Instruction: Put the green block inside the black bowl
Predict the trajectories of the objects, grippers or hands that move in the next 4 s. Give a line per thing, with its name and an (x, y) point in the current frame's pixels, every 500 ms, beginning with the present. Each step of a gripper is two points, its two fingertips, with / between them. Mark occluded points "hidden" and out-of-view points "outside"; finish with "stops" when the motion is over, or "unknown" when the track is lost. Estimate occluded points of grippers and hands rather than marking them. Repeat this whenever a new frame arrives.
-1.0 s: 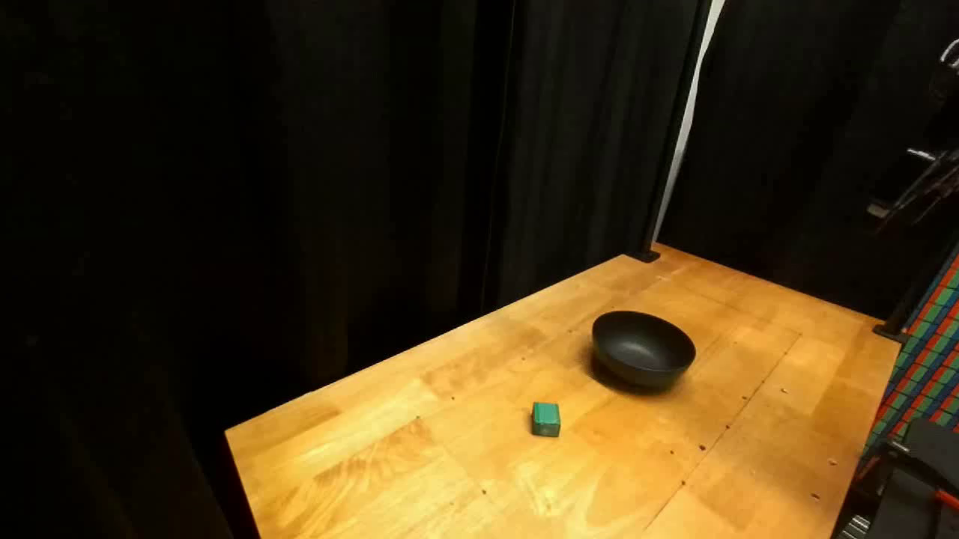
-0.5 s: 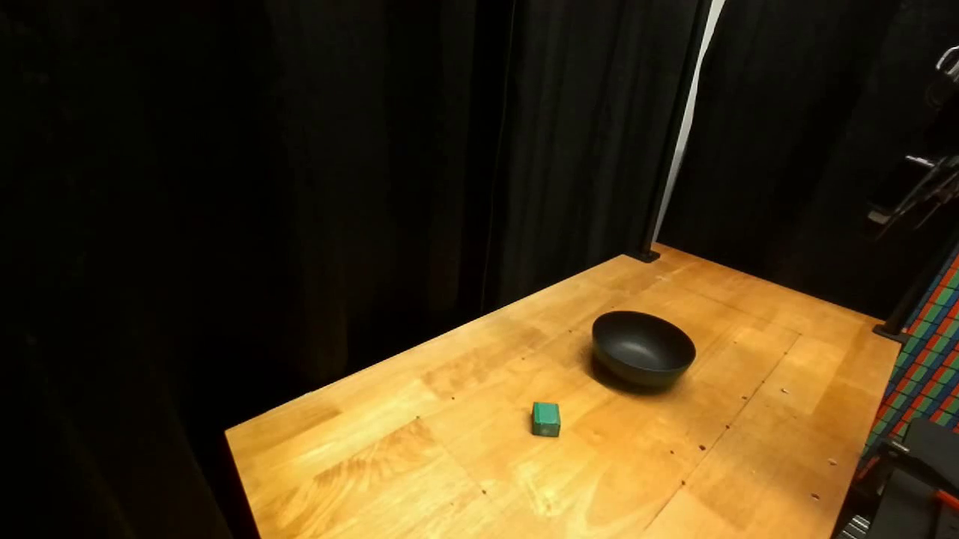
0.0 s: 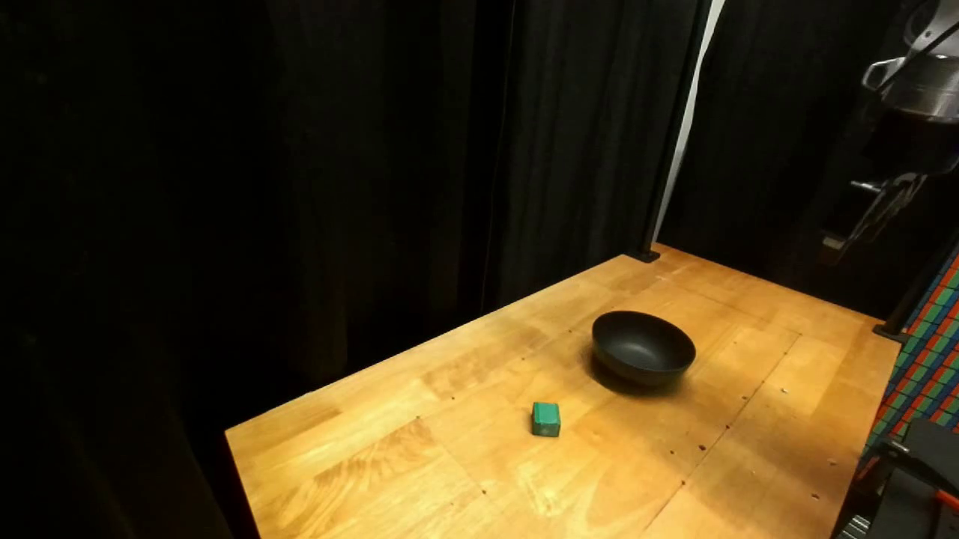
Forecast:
green block: (545, 419) (545, 419) (545, 419) (551, 419) (556, 418) (565, 412) (594, 362) (630, 333) (649, 355)
gripper: (864, 237)/(830, 258) (747, 296)/(720, 330) (640, 356)/(615, 394) (580, 393)/(555, 433) (559, 401)/(533, 440) (563, 406)/(550, 425) (590, 359)/(575, 375) (639, 284)/(615, 298) (679, 291)/(642, 317)

